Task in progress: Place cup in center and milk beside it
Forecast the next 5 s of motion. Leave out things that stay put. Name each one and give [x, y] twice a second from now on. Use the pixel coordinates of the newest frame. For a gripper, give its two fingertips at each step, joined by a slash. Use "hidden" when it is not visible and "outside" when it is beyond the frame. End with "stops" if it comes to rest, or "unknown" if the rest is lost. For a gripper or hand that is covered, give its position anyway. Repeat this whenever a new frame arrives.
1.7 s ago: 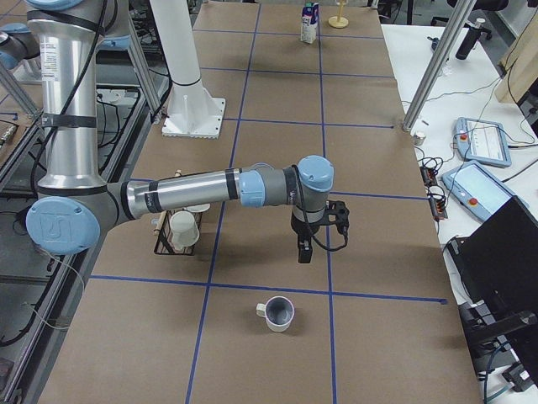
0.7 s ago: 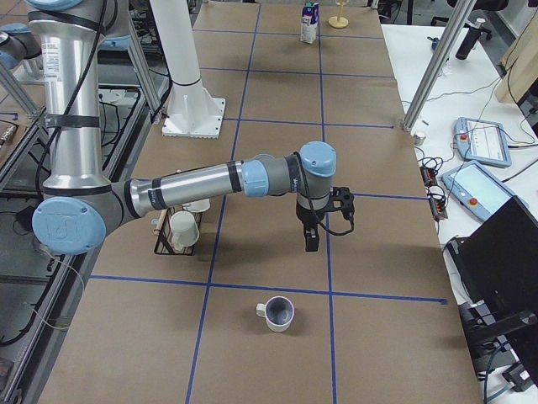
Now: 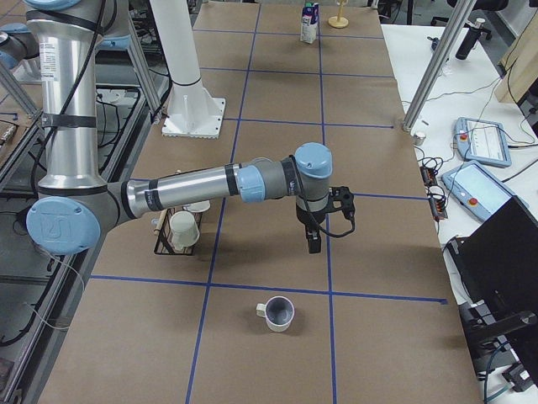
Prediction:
white mug with dark interior: [278, 314] [278, 314] [279, 316] [279, 319] [283, 317] [308, 277] [334, 237] [339, 194] [330, 148] [319, 118] [306, 115]
robot's right gripper: [308, 226]/[313, 252] [288, 259]/[292, 286] [281, 281]/[283, 306] [276, 295]/[277, 311] [279, 308]/[280, 314] [297, 295]/[297, 296] [332, 238]/[332, 239] [342, 166]/[343, 167] [335, 123]/[336, 124] [315, 103]/[315, 104] [299, 96]/[299, 97]

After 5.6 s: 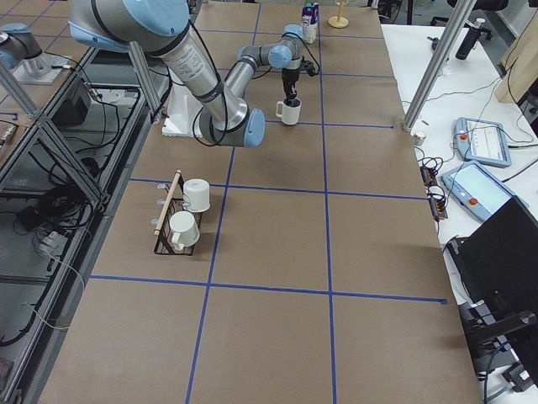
robot's left gripper: outside outside outside outside outside outside outside outside outside [316, 3]/[309, 9] [314, 10]/[307, 16]
robot's right gripper: [289, 105]/[289, 106] [288, 102]/[291, 108] [307, 83]/[314, 95] [345, 108]/[356, 123] [354, 176]/[365, 198] [318, 242]/[326, 268] [300, 258]/[307, 286] [293, 262]/[297, 291] stops

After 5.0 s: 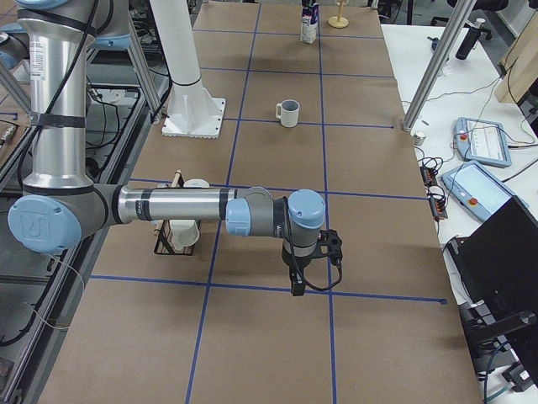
blue and white milk carton: [309, 24] [310, 24] [310, 24] [313, 25] [315, 30] [318, 35] [311, 58] [303, 79] [299, 83] [294, 87] [291, 90]
robot's left gripper: [314, 10]/[307, 16] [311, 14]/[308, 17] [313, 14]/[309, 17] [316, 12]/[313, 14] [319, 10]/[318, 12] [321, 22]/[320, 25] [312, 49]/[312, 53] [305, 66]/[306, 71] [298, 74]/[297, 79] [295, 77]/[294, 82] [295, 79]/[294, 84]

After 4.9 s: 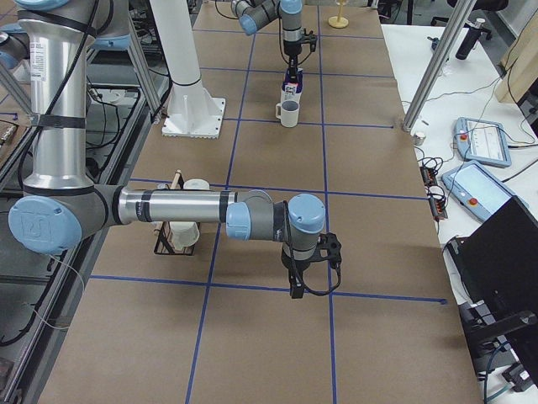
robot's left gripper: [295, 79]/[294, 84] [298, 74]/[297, 84] [303, 61]/[300, 72] [317, 27]/[311, 37] [315, 13]/[311, 23] outside/[307, 0] outside stops

